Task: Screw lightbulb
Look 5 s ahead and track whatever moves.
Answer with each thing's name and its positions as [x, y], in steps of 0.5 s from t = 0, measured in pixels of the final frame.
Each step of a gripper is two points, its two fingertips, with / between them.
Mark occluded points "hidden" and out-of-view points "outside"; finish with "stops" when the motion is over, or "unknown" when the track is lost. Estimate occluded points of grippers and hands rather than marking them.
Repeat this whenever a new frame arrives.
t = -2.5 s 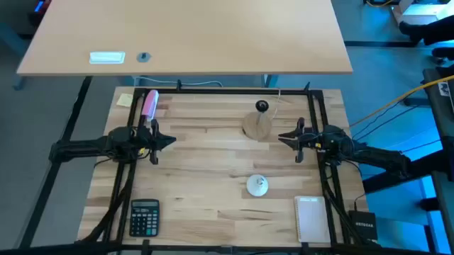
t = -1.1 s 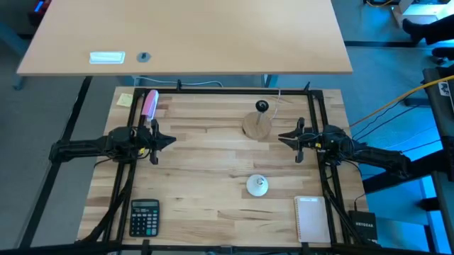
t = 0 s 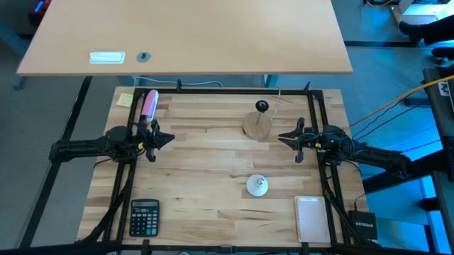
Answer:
white lightbulb: [258, 185] [258, 185] [258, 185] [258, 185] [258, 185] [258, 185] [258, 185] [258, 184] [257, 169] [250, 151] [243, 157]
robot's left gripper: [175, 136]/[175, 136] [184, 140]/[184, 140] [224, 148]/[224, 151] [234, 158]/[235, 168] [245, 172]/[244, 182] [258, 176]/[257, 187] [261, 179]/[260, 190] [265, 180]/[264, 189] [266, 159]/[267, 166] [244, 137]/[246, 144] [244, 149]/[246, 155]

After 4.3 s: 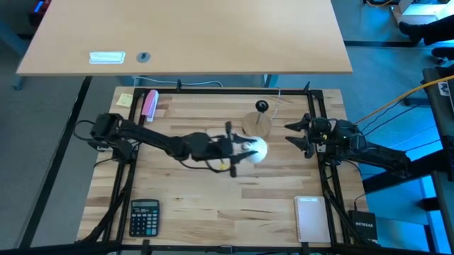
white lightbulb: [255, 149] [243, 153] [243, 163] [242, 163] [242, 163] [241, 163] [241, 163] [241, 163] [245, 157] [248, 130] [248, 129]
robot's left gripper: [255, 142]/[256, 149] [244, 145]/[245, 151] [247, 155]/[249, 161] [248, 155]/[249, 161] [246, 155]/[248, 165] [239, 145]/[242, 157] [242, 150]/[245, 162] [244, 153]/[246, 160] [248, 147]/[249, 152] [233, 127]/[234, 132] [227, 120]/[227, 126]
robot's right gripper: [285, 137]/[284, 127] [274, 142]/[275, 133] [270, 148]/[271, 139] [270, 150]/[270, 141] [270, 150]/[270, 141] [270, 150]/[270, 141] [270, 150]/[271, 141] [270, 151]/[271, 142] [270, 152]/[269, 143] [270, 137]/[269, 127] [255, 139]/[253, 126]

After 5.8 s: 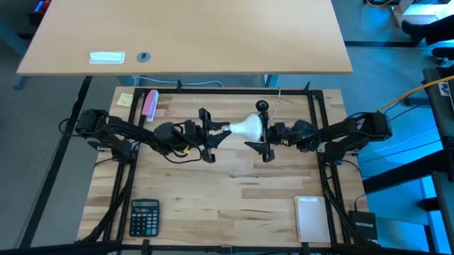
white lightbulb: [247, 127] [249, 128] [251, 128] [248, 123] [248, 119] [250, 117] [252, 117] [261, 110] [273, 100] [277, 97] [277, 98]
lamp with round wooden base and black socket: [258, 123] [258, 123] [258, 123] [258, 123] [258, 123] [258, 123] [258, 123] [258, 123] [258, 123] [255, 124] [249, 128]
robot's left gripper: [231, 127]/[232, 132] [235, 131]/[235, 136] [235, 131]/[236, 135] [232, 127]/[233, 131] [232, 119]/[233, 124] [233, 122]/[234, 127] [234, 123]/[235, 130] [229, 120]/[231, 132] [237, 121]/[241, 128] [250, 125]/[254, 131] [243, 136]/[245, 141]
robot's right gripper: [245, 141]/[244, 126] [248, 139]/[246, 125] [248, 139]/[246, 124] [246, 140]/[244, 125] [239, 132]/[237, 117] [240, 127]/[238, 111] [240, 125]/[238, 115] [249, 119]/[248, 109] [272, 102]/[274, 94] stops

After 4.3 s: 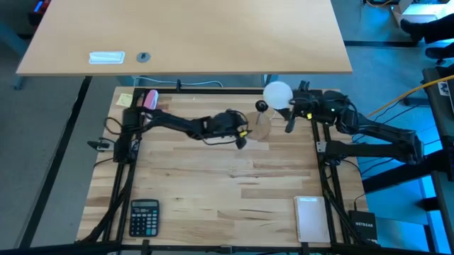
white lightbulb: [277, 97] [277, 98] [276, 99] [275, 101] [267, 101] [264, 100] [258, 105] [253, 109] [254, 110] [253, 113] [256, 109]
lamp with round wooden base and black socket: [258, 123] [252, 127] [247, 129] [246, 130] [246, 130] [246, 129] [247, 135] [248, 137] [248, 137] [246, 140] [244, 142]
robot's left gripper: [248, 124]/[252, 131] [247, 130]/[250, 135] [240, 138]/[242, 144] [239, 123]/[243, 132] [247, 120]/[251, 128] [249, 124]/[249, 125] [251, 135]/[251, 136] [251, 135]/[251, 136] [250, 134]/[250, 135] [250, 136]/[251, 137] [248, 138]/[248, 140]
robot's right gripper: [270, 103]/[273, 95] [269, 104]/[272, 97] [270, 105]/[273, 97] [270, 108]/[272, 100] [261, 109]/[263, 102] [259, 106]/[261, 99] [253, 114]/[253, 107] [249, 118]/[248, 111] [249, 119]/[249, 112] [249, 121]/[249, 114] [250, 117]/[248, 110]

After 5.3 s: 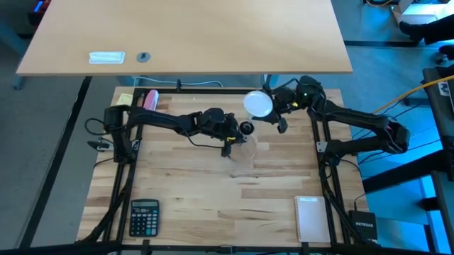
white lightbulb: [258, 106] [252, 110] [250, 111] [248, 112] [251, 112] [253, 111] [251, 111] [247, 110] [243, 96] [239, 91] [236, 85]
lamp with round wooden base and black socket: [243, 143] [240, 147] [241, 146] [242, 146] [241, 146] [241, 146] [241, 146] [241, 142] [239, 126] [237, 125] [235, 123]
robot's left gripper: [246, 141]/[246, 142] [243, 144]/[243, 145] [244, 142]/[244, 143] [245, 142]/[244, 143] [244, 143]/[244, 144] [244, 144]/[244, 145] [244, 143]/[244, 144] [245, 137]/[245, 138] [241, 117]/[242, 118] [238, 113]/[239, 114] [237, 113]/[238, 114]
robot's right gripper: [253, 118]/[249, 110] [248, 121]/[244, 114] [246, 124]/[242, 117] [245, 123]/[241, 116] [248, 122]/[243, 115] [250, 121]/[245, 114] [248, 126]/[243, 118] [244, 122]/[240, 114] [238, 106]/[239, 98] [235, 100]/[239, 94] [234, 102]/[238, 95]

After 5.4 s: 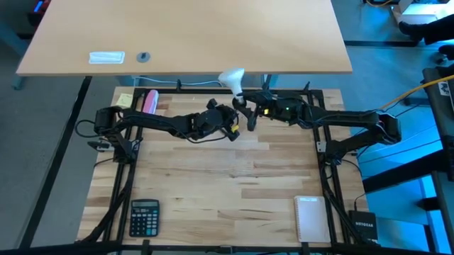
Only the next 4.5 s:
white lightbulb: [233, 81] [207, 99] [174, 110] [156, 123] [150, 122] [150, 122] [150, 122] [150, 122] [150, 123] [151, 125]
lamp with round wooden base and black socket: [234, 121] [228, 131] [224, 140] [222, 140] [222, 142] [223, 145] stops
robot's left gripper: [238, 113]/[238, 114] [229, 132]/[230, 133] [230, 140]/[231, 141] [229, 140]/[229, 141] [232, 141]/[233, 142] [229, 144]/[230, 148] [203, 135]/[207, 143] [167, 110]/[175, 115] [152, 114]/[159, 120] [159, 123]/[164, 127]
robot's right gripper: [234, 105]/[238, 96] [237, 122]/[239, 113] [242, 128]/[244, 119] [245, 122]/[247, 112] [254, 117]/[256, 107] [256, 121]/[258, 111] [256, 123]/[257, 112] [251, 124]/[253, 114] stops

